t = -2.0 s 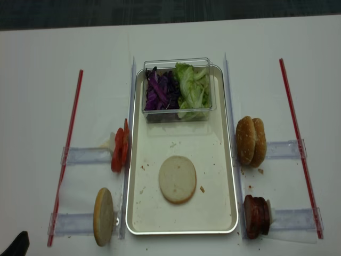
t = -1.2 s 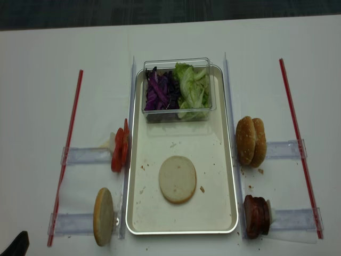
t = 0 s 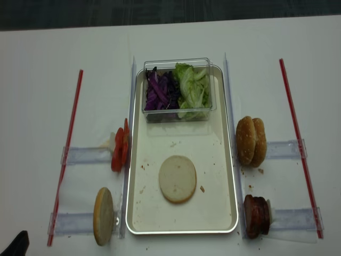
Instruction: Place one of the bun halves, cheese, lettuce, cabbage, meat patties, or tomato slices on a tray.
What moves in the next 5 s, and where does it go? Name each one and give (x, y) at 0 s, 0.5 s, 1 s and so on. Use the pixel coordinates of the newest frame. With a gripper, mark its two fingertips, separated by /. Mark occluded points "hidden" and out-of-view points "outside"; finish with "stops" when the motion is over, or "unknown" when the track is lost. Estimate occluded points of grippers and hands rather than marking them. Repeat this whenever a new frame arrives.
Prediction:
right gripper: outside (331, 97)/(340, 101) (303, 100)/(340, 102) (291, 82)/(334, 84) (244, 60)/(285, 58) (188, 71)/(223, 63) (175, 83)/(206, 74) (173, 90)/(202, 80) (175, 95)/(200, 84) (181, 95)/(195, 89) (187, 93)/(190, 91)

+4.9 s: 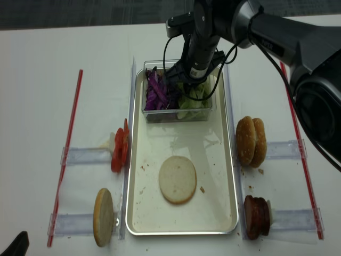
green lettuce leaf: (190, 89) (192, 86) (193, 82) (194, 83) (195, 86) (196, 90) (192, 91) (181, 132) (179, 164) (180, 170) (182, 171)
right gripper: (186, 93)/(190, 92) (191, 90)/(194, 89) (192, 81)/(195, 80) (194, 83)/(198, 82) (197, 87)/(200, 86) (199, 92)/(202, 91) (192, 91)/(196, 90) (180, 133)/(183, 132) (178, 162)/(181, 161) (174, 172)/(185, 166) (171, 178)/(189, 167)

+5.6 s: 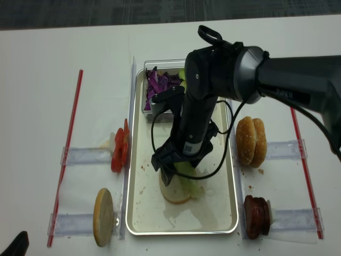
right gripper: (166, 186)/(194, 169) (162, 154)/(191, 137) (158, 122)/(188, 105) (156, 102)/(187, 86) (194, 68)/(224, 58) (252, 41)/(284, 37) (273, 36)/(306, 33) (300, 78)/(323, 78) (329, 124)/(340, 127) outside outside

